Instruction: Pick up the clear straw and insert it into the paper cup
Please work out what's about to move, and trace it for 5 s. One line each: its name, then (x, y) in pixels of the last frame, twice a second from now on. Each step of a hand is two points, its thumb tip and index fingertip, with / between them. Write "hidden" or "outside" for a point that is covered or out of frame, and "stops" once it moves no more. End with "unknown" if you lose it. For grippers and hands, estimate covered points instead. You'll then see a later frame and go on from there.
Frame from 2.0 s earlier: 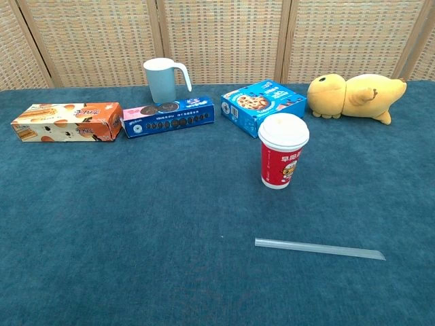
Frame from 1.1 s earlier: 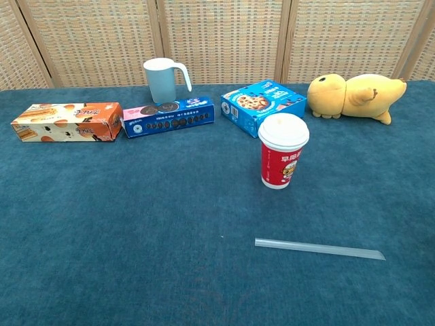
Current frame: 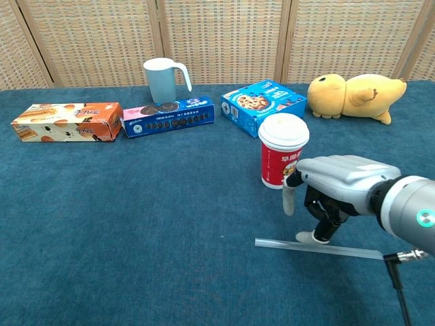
clear plastic straw: (319, 249) (319, 249) (319, 249) (319, 249) (317, 249) (313, 196) (352, 93) (323, 34) (266, 33) (254, 49) (252, 56)
five-fingered robot hand: (298, 237)/(289, 213) (291, 248)/(285, 227) (287, 254)/(282, 236) (287, 257)/(284, 242) (285, 256)/(286, 247) (285, 202)/(286, 191) (326, 82)/(330, 74) (304, 4)/(311, 0) (251, 0)/(258, 0) (235, 20)/(242, 14) (235, 30)/(242, 24)

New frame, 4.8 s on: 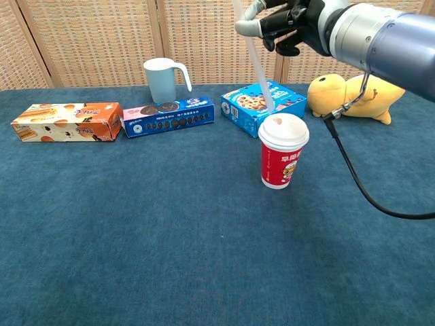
clear plastic straw: (254, 54) (250, 60) (253, 65) (258, 71) (264, 88) (270, 105) (273, 121) (274, 128) stops
five-fingered robot hand: (236, 27)/(243, 20) (233, 36)/(239, 30) (236, 43)/(242, 37) (241, 51)/(247, 46) (247, 67)/(254, 62) (255, 87)/(259, 81) (256, 102)/(265, 94) (258, 108)/(269, 96) (265, 104)/(269, 86) (292, 88)/(285, 61) (326, 72)/(310, 37)

